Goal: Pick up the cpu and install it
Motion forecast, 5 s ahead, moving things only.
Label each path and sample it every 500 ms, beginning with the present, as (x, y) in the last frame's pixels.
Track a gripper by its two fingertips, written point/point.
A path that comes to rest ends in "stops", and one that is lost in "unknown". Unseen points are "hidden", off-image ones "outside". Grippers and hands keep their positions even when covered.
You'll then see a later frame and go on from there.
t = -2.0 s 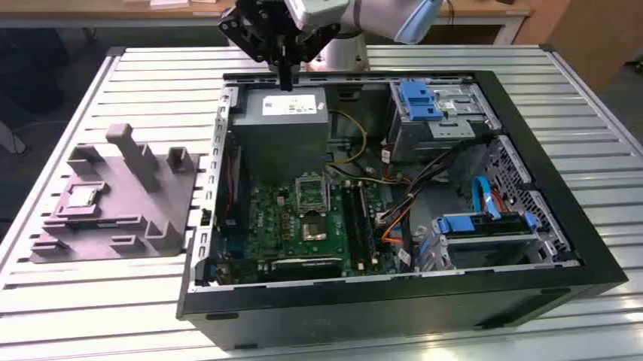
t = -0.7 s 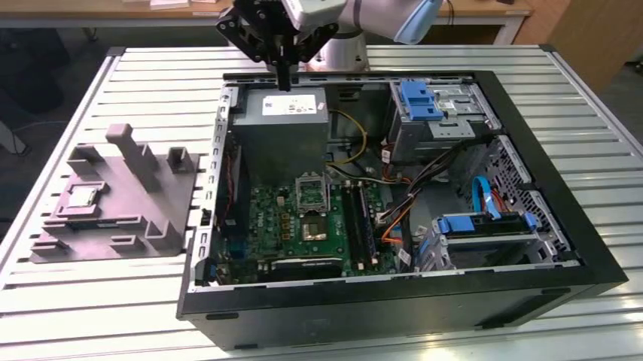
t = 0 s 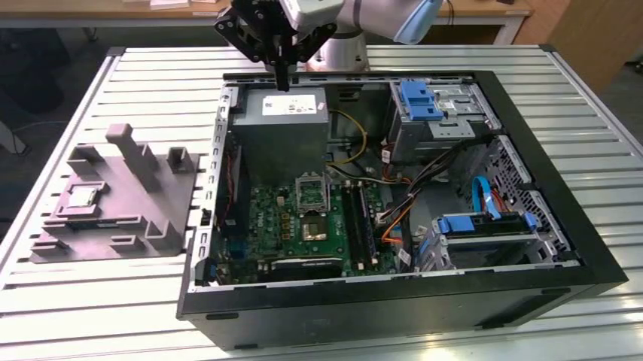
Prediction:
gripper: (286, 91)/(285, 91) (285, 91)/(284, 91) (284, 91)/(283, 91) (282, 91)/(282, 91) (281, 91)/(281, 91) (280, 91)/(280, 91) (279, 91)/(278, 91) (278, 91)/(278, 91) (276, 91)/(275, 91) (272, 91)/(272, 91) (270, 91)/(269, 91)

